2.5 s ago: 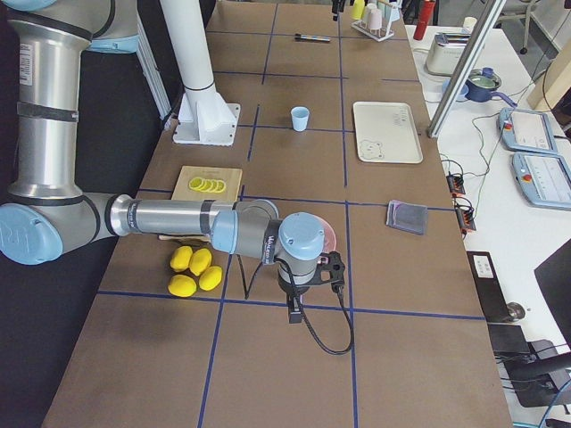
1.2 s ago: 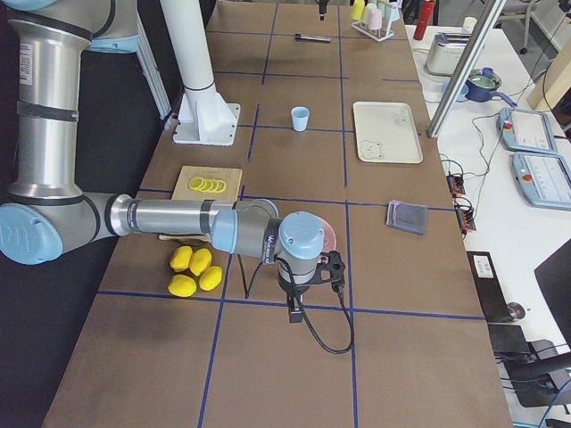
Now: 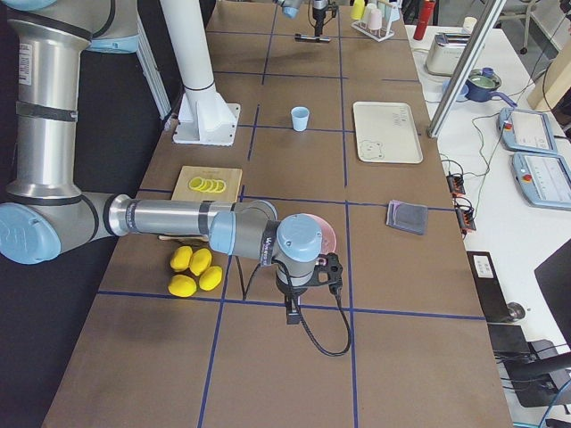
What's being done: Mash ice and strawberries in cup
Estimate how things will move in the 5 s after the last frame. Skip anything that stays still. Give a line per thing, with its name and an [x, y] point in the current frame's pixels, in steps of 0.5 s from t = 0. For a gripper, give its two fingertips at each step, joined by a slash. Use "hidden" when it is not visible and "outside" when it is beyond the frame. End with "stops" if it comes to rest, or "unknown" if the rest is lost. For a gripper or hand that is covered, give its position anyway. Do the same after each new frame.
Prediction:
metal muddler with black tip: [312, 38] [317, 38] [321, 37] [321, 46] [320, 58] [318, 71] [316, 75] [313, 80] [309, 86] [304, 94] [306, 92]
robot's left gripper: [324, 33]/[321, 40] [325, 37]/[324, 40] [332, 37]/[330, 39] [350, 34]/[347, 36] [342, 55]/[337, 56] [328, 67]/[322, 67] [316, 64]/[309, 65] [318, 68]/[311, 69] [310, 80]/[304, 81] [309, 85]/[302, 86] [305, 90]/[299, 91]

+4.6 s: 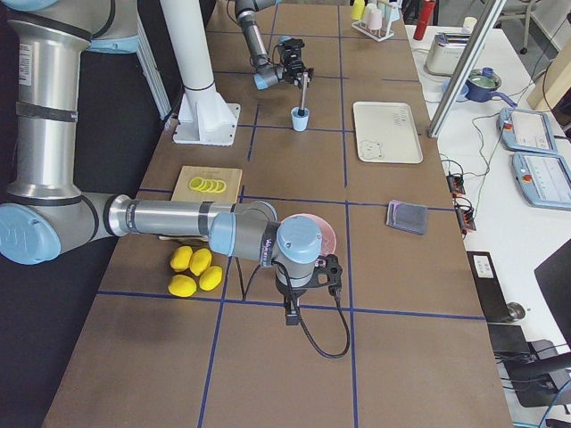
metal muddler with black tip: [303, 95] [306, 91] [309, 87] [312, 80] [314, 71] [316, 62] [326, 41] [335, 20] [335, 14] [326, 22] [317, 30]
robot's left gripper: [308, 86]/[302, 87] [305, 90]/[298, 91] [310, 84]/[303, 85] [318, 69]/[311, 71] [319, 59]/[312, 61] [327, 60]/[321, 63] [339, 50]/[334, 55] [351, 23]/[347, 27] [350, 5]/[348, 9] [336, 10]/[336, 13] [329, 26]/[329, 29]

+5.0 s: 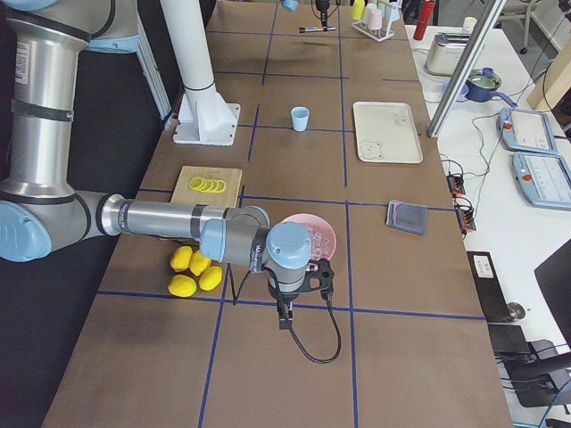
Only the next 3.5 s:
metal muddler with black tip: [317, 29] [312, 35] [309, 39] stops
robot's left gripper: [329, 26]/[329, 29] [321, 37]/[321, 40] [320, 32]/[317, 40] [323, 15]/[318, 22] outside outside stops

